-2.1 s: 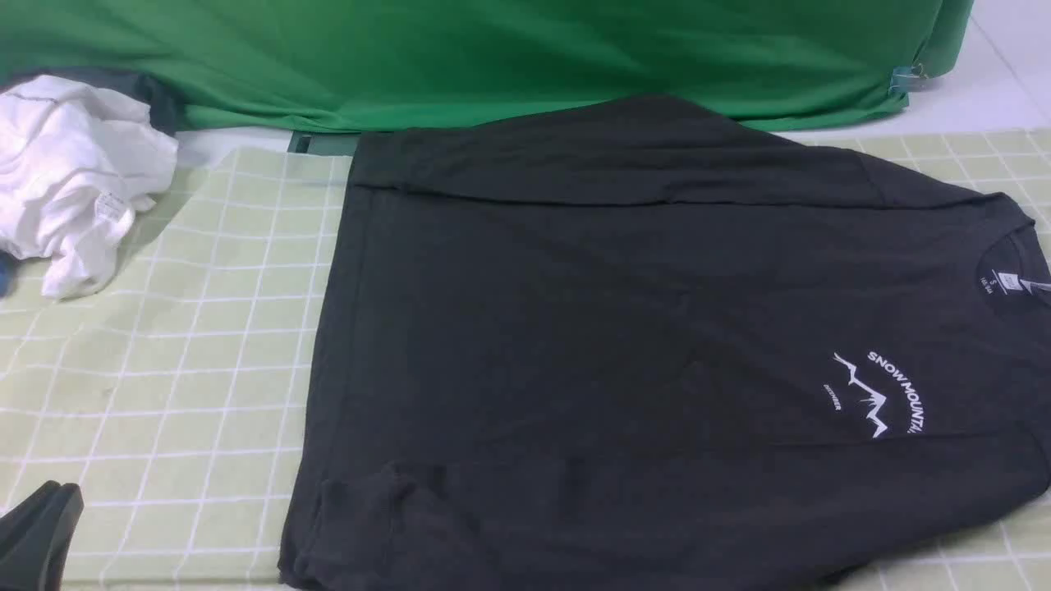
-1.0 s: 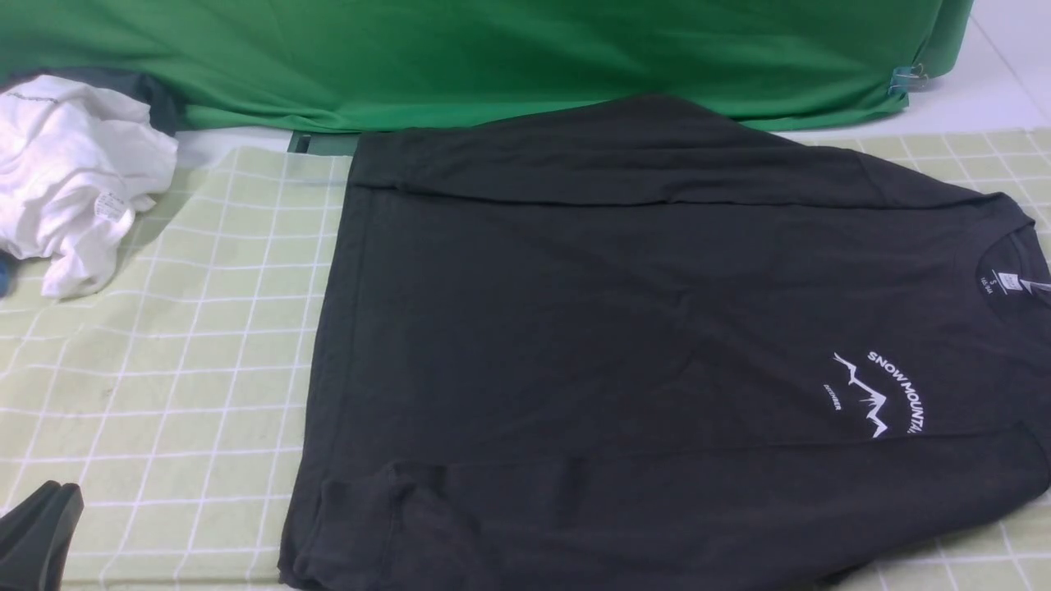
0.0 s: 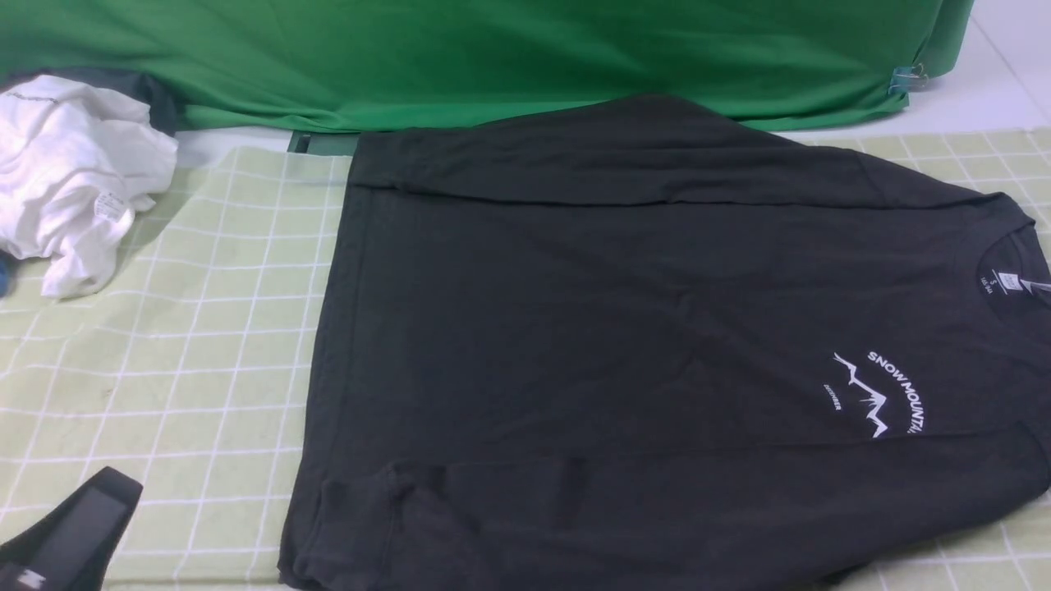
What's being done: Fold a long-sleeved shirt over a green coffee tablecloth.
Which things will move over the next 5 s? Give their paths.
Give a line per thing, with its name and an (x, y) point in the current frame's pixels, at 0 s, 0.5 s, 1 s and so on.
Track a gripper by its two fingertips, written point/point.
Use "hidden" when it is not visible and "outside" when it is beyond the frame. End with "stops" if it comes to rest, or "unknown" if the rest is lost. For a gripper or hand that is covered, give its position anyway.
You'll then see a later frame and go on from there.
robot's left gripper: (117, 488)/(117, 487) (113, 484)/(114, 482) outside (289, 471)/(291, 471) (321, 488)/(330, 488) (315, 497)/(353, 496) (333, 504)/(353, 502) (349, 384)/(352, 384) (366, 213)/(369, 212) (361, 209)/(382, 203) (375, 185)/(398, 162)

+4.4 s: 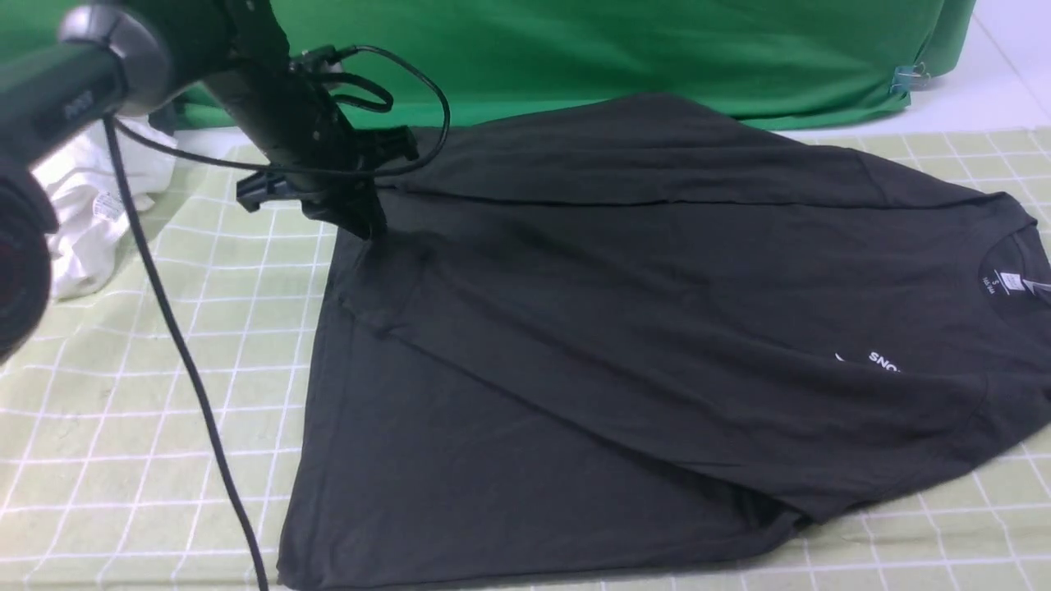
robot's left gripper: (369, 228)/(379, 225) (354, 164)/(381, 142) (403, 188)/(420, 163) (409, 183)/(413, 176) (409, 99)/(410, 97) (395, 194)/(397, 193) (375, 373)/(378, 371) (306, 402)/(362, 388) (218, 551)/(299, 549) (277, 574)/(342, 565) (285, 528)/(343, 523)

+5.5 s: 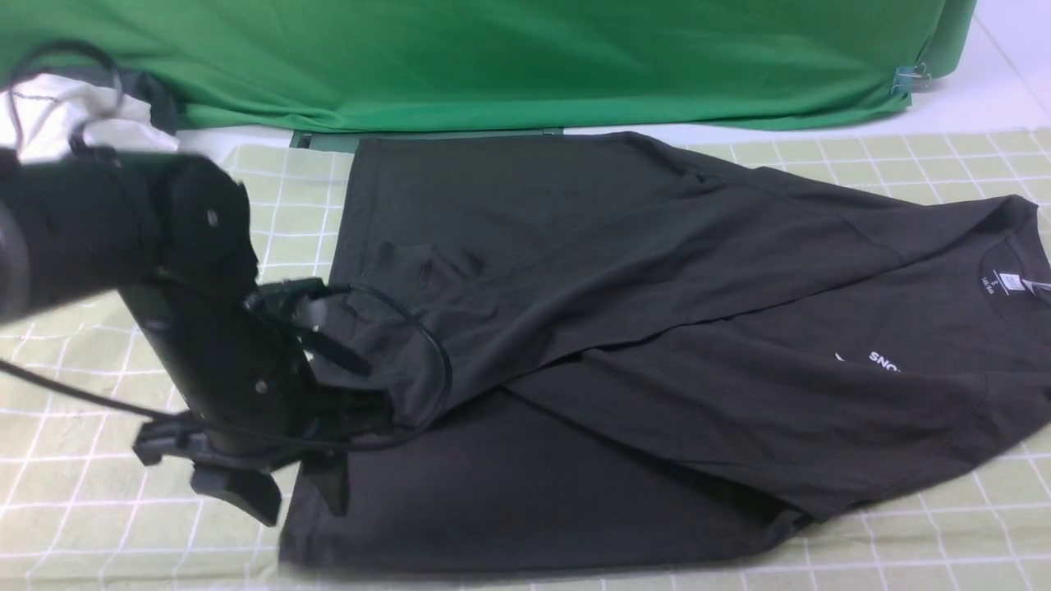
black long-sleeved shirt: (644, 350) (644, 351) (644, 351) (645, 350) (645, 350) (645, 345) (657, 420) (654, 379) (651, 338) (651, 315) (652, 304)
robot's left gripper: (280, 512)/(338, 505) (260, 581)/(319, 571) (290, 572)/(341, 559) (317, 553)/(320, 553) (313, 541)/(317, 541) (308, 533)/(311, 533) outside (280, 526)/(284, 525) (328, 328)/(331, 327) (315, 248)/(318, 246) (336, 235)/(338, 233)
robot's right gripper: outside outside outside (903, 461)/(938, 430) (797, 544)/(824, 488) (794, 505)/(797, 499) outside (847, 487)/(852, 481) (785, 278)/(790, 275) (715, 199)/(720, 196) (691, 238)/(697, 234)

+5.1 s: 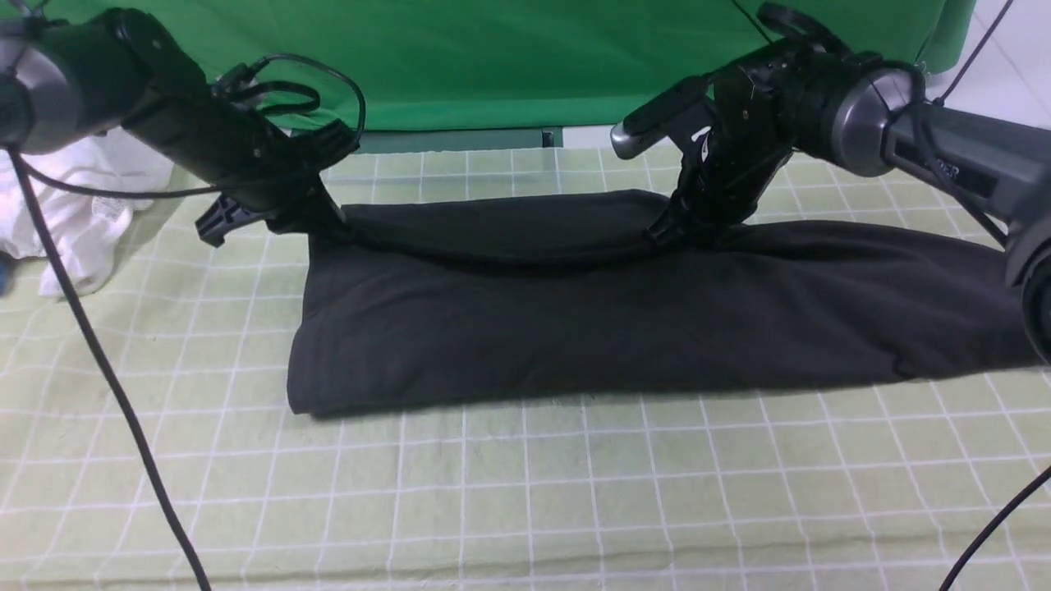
black long-sleeved shirt: (652, 302) (647, 294) (648, 294) (649, 294) (650, 294) (650, 294) (650, 294) (650, 294) (670, 291) (696, 287) (703, 284)
robot's left gripper: (337, 224)/(340, 223) (326, 198)/(328, 196) (269, 174)/(298, 153) (272, 143)/(292, 131) (260, 144)/(271, 138) (374, 259)/(386, 258) (348, 134)/(359, 133) (307, 62)/(319, 59) (312, 69)/(324, 66) (317, 111)/(330, 107) (362, 123)/(375, 120)
robot's right gripper: (689, 234)/(696, 230) (681, 191)/(698, 180) (704, 180)/(724, 169) (600, 267)/(601, 267) (656, 135)/(657, 135) (738, 128)/(739, 128) (840, 110)/(841, 109) (1030, 246)/outside (999, 317)/outside outside (974, 130)/(982, 130)

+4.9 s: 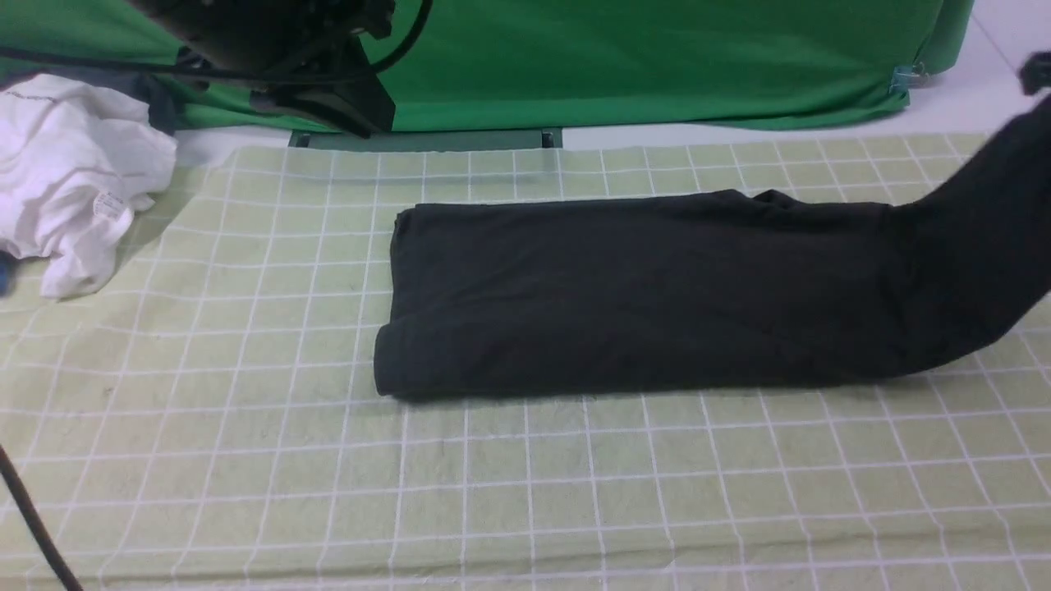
black long-sleeved shirt: (719, 284) (612, 288) (576, 297) (573, 299) (573, 299) (573, 300) (590, 313) (629, 344) (637, 350) (637, 351) (628, 384)
robot's left gripper: (368, 121)/(382, 119) (351, 151)/(365, 149) (331, 156)/(344, 154) (323, 222)/(337, 221) (346, 359)/(379, 350) (386, 385)/(407, 376) (390, 402)/(391, 402) (370, 446)/(372, 445) (419, 406)/(457, 398) (444, 421)/(474, 411) (463, 445)/(466, 444)
robot's right gripper: (1039, 144)/(1047, 144) (587, 133)/(594, 133) (427, 217)/(481, 216) (655, 267)/(727, 241) (745, 383)/(810, 361) (737, 362)/(751, 358) (765, 386)/(775, 383) (809, 452)/(819, 449) (808, 452)/(818, 448) (808, 450)/(818, 447) (815, 465)/(826, 462)

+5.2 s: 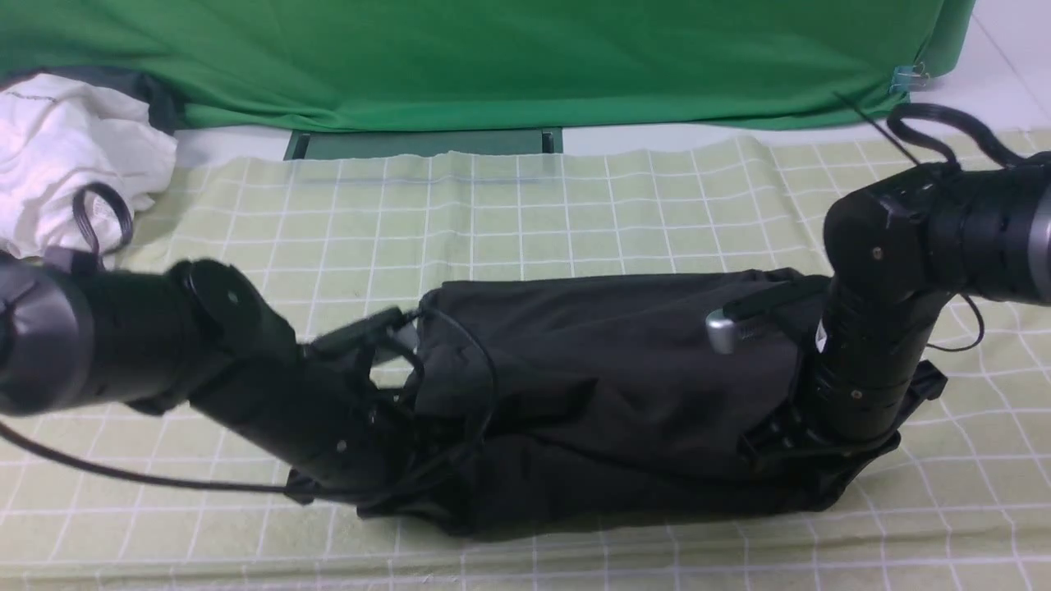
robot's left gripper: (456, 515)/(460, 514) (442, 518)/(445, 518) (392, 425)/(438, 418) (347, 339)/(413, 333) (347, 336)/(412, 329) (345, 329)/(410, 323) (328, 287)/(394, 284) (327, 283)/(381, 282) (335, 276)/(367, 277) (316, 261)/(349, 263) (148, 354)/(151, 355)
robot's right gripper: (806, 489)/(817, 484) (800, 499)/(824, 488) (828, 437)/(889, 400) (1036, 277)/outside outside outside outside outside outside outside outside

